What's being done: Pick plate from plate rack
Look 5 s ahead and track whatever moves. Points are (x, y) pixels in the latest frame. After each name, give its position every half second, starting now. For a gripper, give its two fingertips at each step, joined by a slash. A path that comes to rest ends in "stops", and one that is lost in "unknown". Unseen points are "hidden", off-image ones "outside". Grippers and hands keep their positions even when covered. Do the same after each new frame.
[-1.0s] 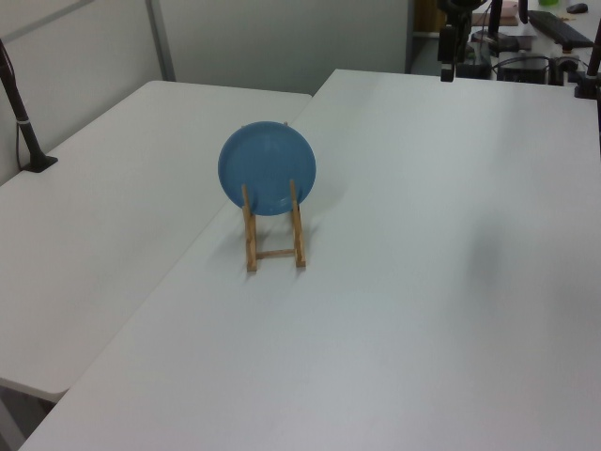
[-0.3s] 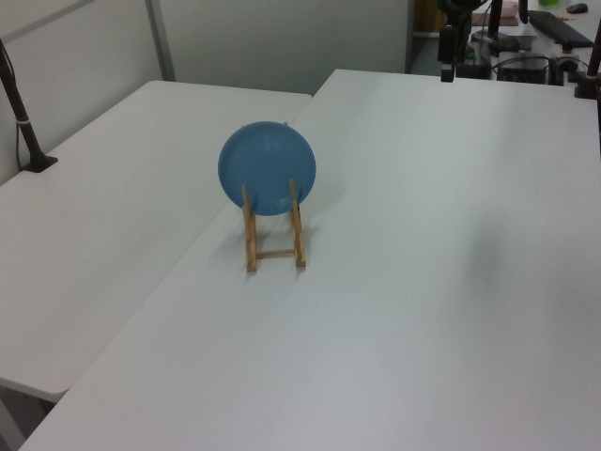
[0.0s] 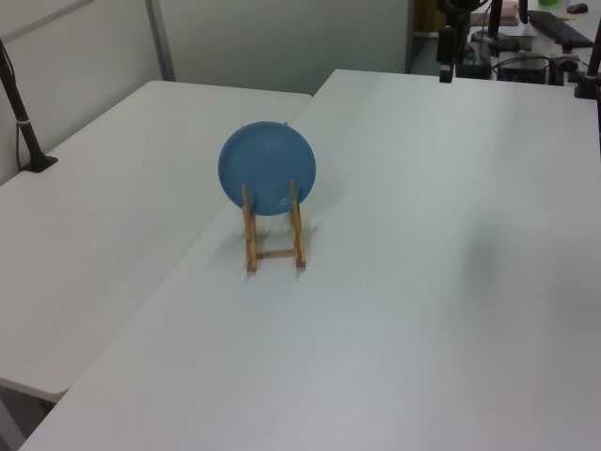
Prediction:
blue plate: (267, 168) (267, 168) (267, 168) (267, 168) (267, 168) (267, 168) (268, 166) (268, 145) (278, 108) (337, 140) (436, 182)
gripper: (456, 64)/(446, 82) (399, 69)/(390, 89) (342, 83)/(328, 110) (323, 106)/(305, 131) (314, 115)/(300, 135) (309, 121)/(296, 139) (304, 127)/(299, 133) (299, 119)/(298, 121) (305, 59)/(304, 60) (351, 101)/(350, 102) (417, 152)/(418, 153)

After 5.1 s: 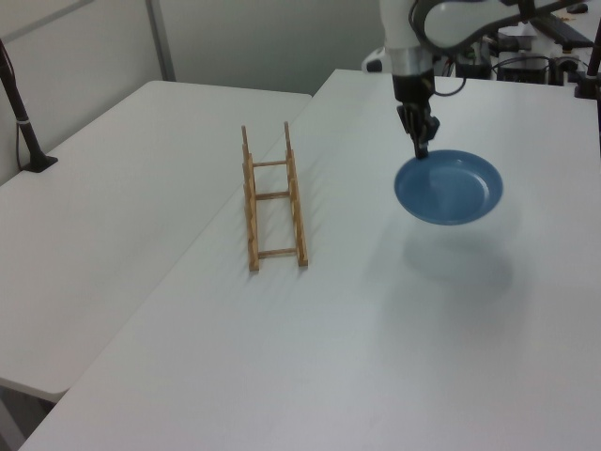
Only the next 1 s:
blue plate: (448, 187) (479, 220) (474, 236)
gripper: (422, 157)/(423, 158) (442, 196)/(444, 196) (433, 214)/(439, 216)

